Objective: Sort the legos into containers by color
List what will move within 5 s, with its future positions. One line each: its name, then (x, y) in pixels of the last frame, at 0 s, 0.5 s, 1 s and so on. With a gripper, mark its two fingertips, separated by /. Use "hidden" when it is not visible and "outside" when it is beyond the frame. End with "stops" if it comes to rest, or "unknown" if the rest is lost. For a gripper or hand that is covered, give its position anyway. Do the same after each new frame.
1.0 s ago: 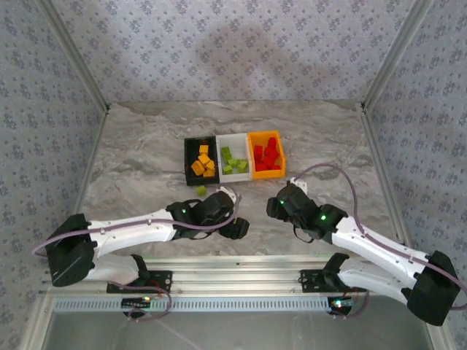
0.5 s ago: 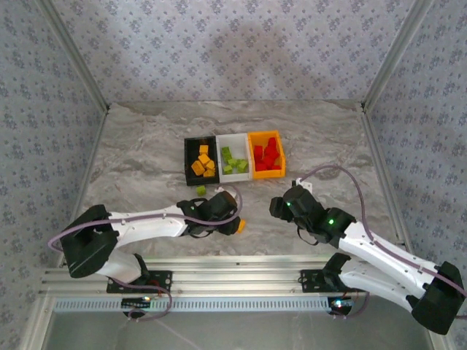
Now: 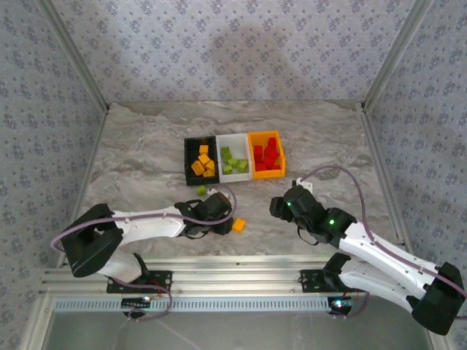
green lego brick: hidden (213, 219) hidden hidden hidden hidden (239, 147) stops
robot's left gripper: (217, 220)/(228, 222) (197, 218)/(209, 219) (197, 219)/(216, 224) (203, 217)/(210, 219) (224, 170)/(231, 171) (228, 151)/(244, 153) (228, 177)/(253, 184) (229, 220)/(248, 229) (234, 224)/(240, 228) (208, 189)/(216, 190) (198, 158)/(206, 158)

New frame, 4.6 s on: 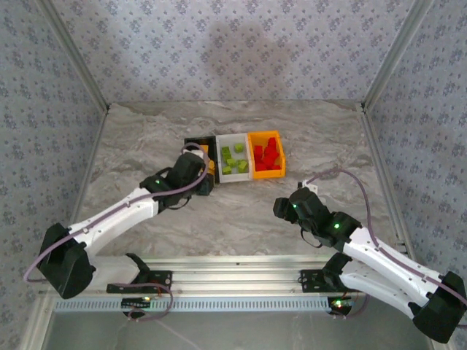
robot's left gripper: (201, 180)/(209, 180) (196, 157)/(209, 156) (194, 160)/(219, 160) (188, 205)/(212, 205) (191, 196)/(209, 197) (197, 189)/(206, 189) (203, 195)/(212, 195) (234, 149)/(242, 149) (225, 147)/(249, 148) (172, 149)/(201, 150) (119, 177)/(145, 172)
robot's right gripper: (279, 204)/(296, 208) (278, 204)/(296, 208) (279, 204)/(296, 208) (276, 203)/(293, 207) (277, 202)/(294, 207) (278, 204)/(295, 209) (278, 205)/(295, 210) (279, 205)/(296, 210) (278, 206)/(300, 212) (282, 195)/(306, 203) (290, 179)/(317, 187)

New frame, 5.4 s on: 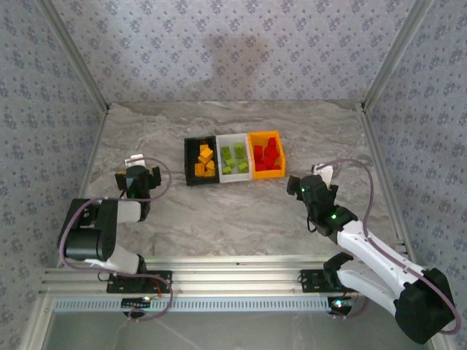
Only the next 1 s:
robot's right gripper: (297, 178)/(323, 184) (322, 173)/(349, 180) (317, 171)/(343, 175)

